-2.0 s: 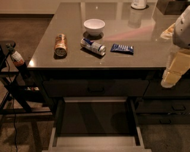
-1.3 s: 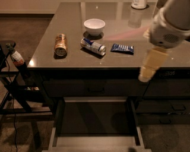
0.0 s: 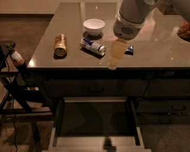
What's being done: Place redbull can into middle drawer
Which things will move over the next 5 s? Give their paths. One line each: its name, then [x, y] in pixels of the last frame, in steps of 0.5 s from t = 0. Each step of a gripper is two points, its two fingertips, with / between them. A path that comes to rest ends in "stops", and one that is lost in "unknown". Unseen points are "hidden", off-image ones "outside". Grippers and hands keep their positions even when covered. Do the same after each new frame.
robot gripper with tan fingers: [112, 68]/[118, 30] [101, 59]/[109, 28] [93, 52]/[102, 26] [91, 52]/[100, 26] [87, 51]/[98, 27] [85, 51]/[97, 29] [86, 53]/[99, 32] [89, 56]/[102, 37] [91, 56]/[102, 41] [93, 53]/[100, 44] [95, 51]/[99, 45]

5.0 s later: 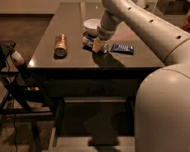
blue and silver Red Bull can: [95, 44] [95, 45] [99, 46] [104, 48] [110, 55] [113, 62] [114, 79] [112, 85] [107, 96] [104, 110] [103, 116]
robot gripper with tan fingers: [95, 51]/[99, 45] [95, 52]/[100, 45] [99, 53]/[103, 46] [104, 56]/[109, 48] [110, 64]/[115, 55] [113, 72]/[118, 62] [113, 89]/[118, 78] [111, 95]/[116, 84] [107, 105]/[112, 95] [104, 119]/[108, 110] [102, 124]/[107, 115]

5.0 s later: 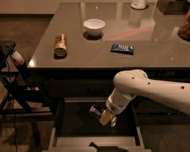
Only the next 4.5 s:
blue and silver Red Bull can: [103, 116] [101, 121] [99, 126] [98, 129] [97, 131] [96, 133] [96, 134] [95, 134] [94, 135] [93, 135]
robot gripper with tan fingers: [102, 124]/[107, 115] [100, 128]/[105, 120] [97, 132]/[103, 125] [96, 135]/[102, 128] [94, 137]/[101, 131] [93, 139]/[100, 133] [92, 140]/[99, 134] [91, 140]/[100, 134] [89, 139]/[101, 133] [87, 139]/[103, 132]

